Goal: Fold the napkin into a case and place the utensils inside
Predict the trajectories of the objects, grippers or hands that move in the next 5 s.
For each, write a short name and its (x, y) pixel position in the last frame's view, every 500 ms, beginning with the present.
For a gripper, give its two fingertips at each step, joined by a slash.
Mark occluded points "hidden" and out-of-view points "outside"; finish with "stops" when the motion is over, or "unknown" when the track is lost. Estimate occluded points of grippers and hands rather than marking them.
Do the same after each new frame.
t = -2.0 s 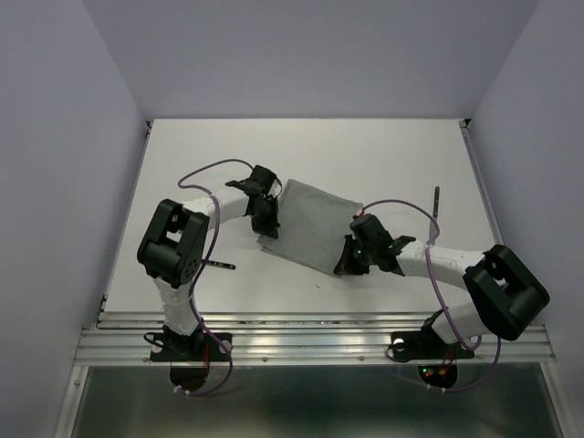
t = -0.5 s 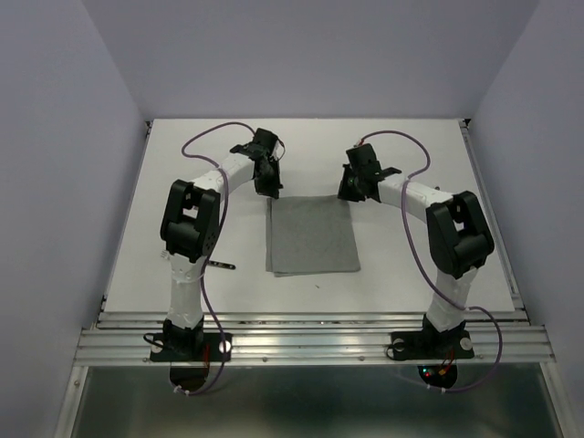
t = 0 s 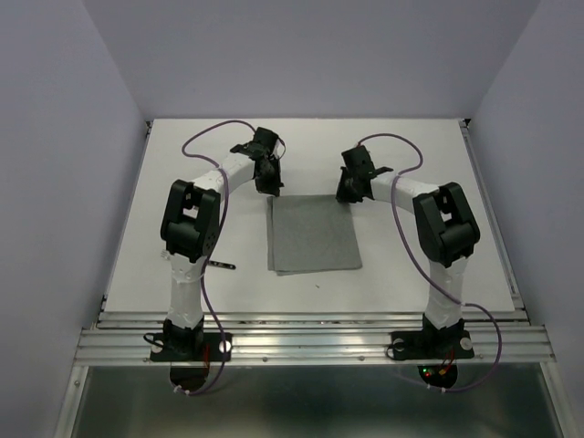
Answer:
grey cloth napkin: (313, 234) (313, 234) (313, 234) (313, 234) (313, 234) (322, 236) (322, 236) (322, 236) (322, 236) (321, 238) (323, 246)
robot's left gripper: (278, 194)/(278, 194) (275, 188)/(275, 188) (276, 203)/(276, 203) (266, 189)/(266, 189) (269, 200)/(269, 200) (269, 222)/(269, 222) (232, 201)/(232, 201) (212, 203)/(213, 202) (214, 206)/(215, 206) (217, 213)/(222, 210) (244, 217)/(264, 208)
robot's right gripper: (341, 198)/(341, 198) (341, 192)/(341, 192) (346, 203)/(346, 203) (337, 206)/(337, 206) (342, 249)/(342, 249) (358, 249)/(358, 249) (306, 205)/(317, 204) (275, 206)/(292, 202) (274, 210)/(292, 206) (282, 210)/(282, 210) (278, 224)/(278, 224)

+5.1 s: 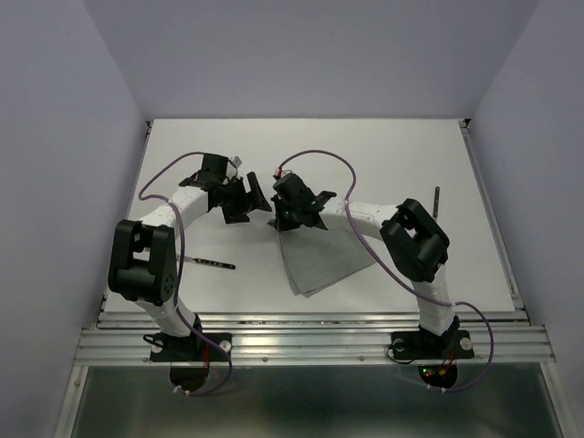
robot's left gripper: (250, 218)/(270, 209) (260, 227)/(278, 215) (271, 226)/(280, 220) (277, 226)/(277, 226) (274, 230)/(274, 230) (273, 226)/(273, 226) (272, 225)/(272, 225) (271, 222)/(271, 222) (270, 218)/(270, 218) (267, 218)/(267, 218) (263, 221)/(263, 221)
robot's right gripper: (277, 225)/(277, 225) (277, 229)/(277, 229) (277, 228)/(277, 228) (273, 229)/(287, 225) (276, 241)/(296, 230) (284, 282)/(302, 268) (294, 292)/(306, 283) (303, 284)/(303, 284) (306, 277)/(306, 277) (302, 279)/(302, 279) (302, 280)/(302, 280)

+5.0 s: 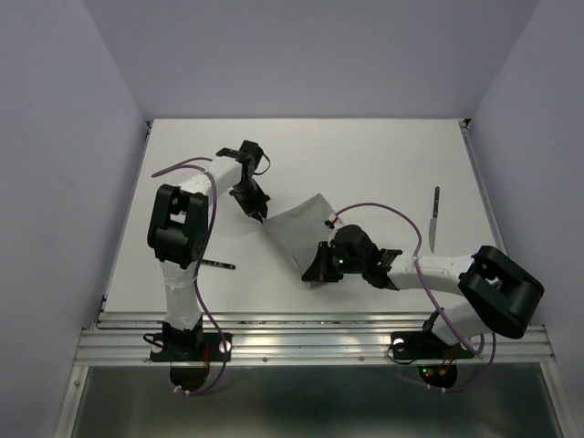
robot's left gripper: (264, 221)/(264, 221) (262, 228)/(262, 228) (262, 232)/(262, 232) (262, 233)/(262, 233) (262, 232)/(262, 232) (262, 233)/(262, 233) (265, 228)/(269, 226) (259, 231)/(275, 220) (251, 222)/(263, 212) (266, 221)/(266, 221) (272, 231)/(272, 231)
robot's right gripper: (302, 280)/(302, 280) (302, 280)/(310, 279) (285, 248)/(300, 242) (265, 250)/(282, 237) (263, 243)/(278, 232) (268, 235)/(268, 234) (267, 234)/(267, 234) (269, 236)/(269, 236) (268, 234)/(268, 234) (267, 239)/(267, 239) (271, 241)/(271, 241)

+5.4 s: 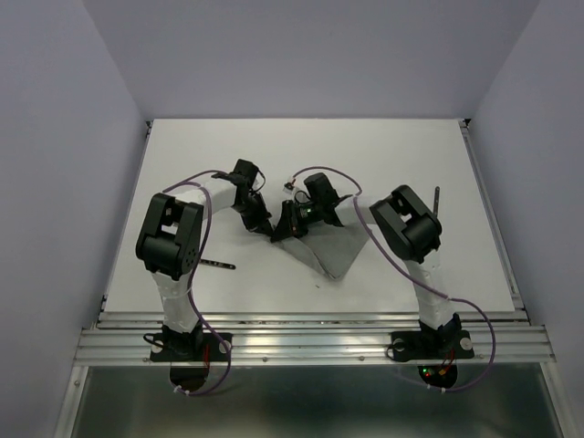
robot's left gripper: (273, 234)/(273, 234) (274, 234)/(274, 234) (275, 234)/(275, 234) (275, 234)/(275, 234) (275, 234)/(275, 234) (270, 233)/(274, 231) (262, 226)/(274, 221) (260, 219)/(272, 215) (258, 215)/(270, 211) (245, 230)/(269, 219) (257, 247)/(276, 231)
robot's right gripper: (271, 241)/(274, 242) (276, 235)/(288, 235) (300, 251)/(316, 247) (309, 271)/(324, 265) (319, 271)/(319, 271) (312, 270)/(312, 270) (308, 273)/(308, 273) (307, 267)/(307, 267) stops

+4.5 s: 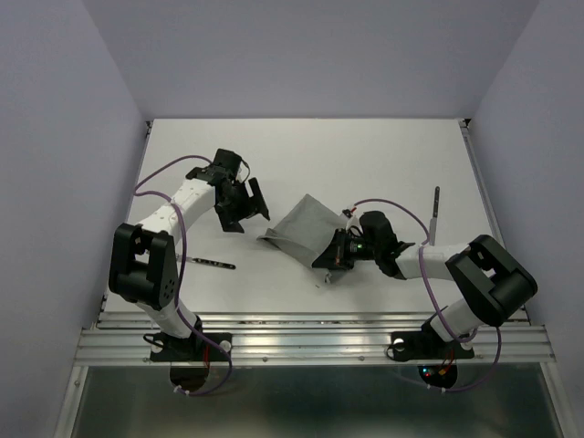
grey cloth napkin: (315, 237) (315, 237) (315, 237) (316, 237) (320, 238) (324, 239) (328, 242) stops
robot's left gripper: (245, 231)/(269, 219) (257, 247)/(276, 231) (259, 244)/(276, 230) (265, 242)/(277, 233) (273, 232)/(273, 231) (279, 226)/(279, 226) (282, 224)/(283, 224) stops
robot's right gripper: (311, 265)/(311, 265) (312, 267)/(312, 267) (312, 267)/(312, 267) (311, 267)/(311, 267) (312, 268)/(312, 268) (313, 269)/(313, 269) (313, 270)/(314, 271) (314, 237)/(319, 238) (300, 221)/(300, 221) (293, 224)/(293, 224) (292, 225)/(292, 225)

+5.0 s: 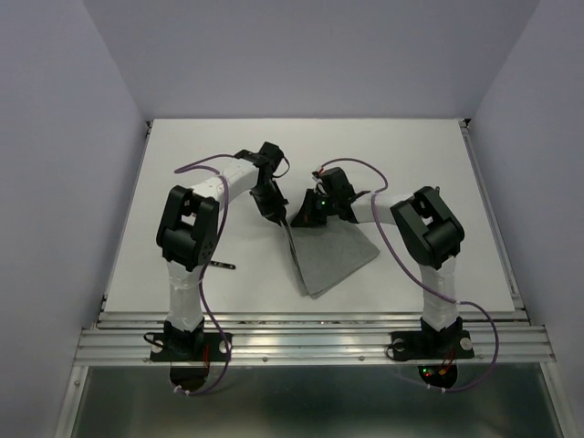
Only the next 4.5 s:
robot's left gripper: (283, 224)/(284, 224) (288, 223)/(289, 223) (290, 221)/(290, 221) (288, 223)/(289, 223) (290, 224)/(290, 224) (290, 224)/(290, 224) (290, 224)/(290, 223) (289, 223)/(290, 223) (289, 220)/(289, 220) (293, 216)/(295, 216)
robot's right gripper: (292, 225)/(292, 225) (289, 225)/(289, 225) (289, 226)/(289, 226) (291, 227)/(291, 227) (310, 205)/(310, 205) (301, 241)/(320, 240) (307, 270)/(317, 269) (313, 272)/(313, 272) (320, 263)/(320, 263) (322, 268)/(322, 268)

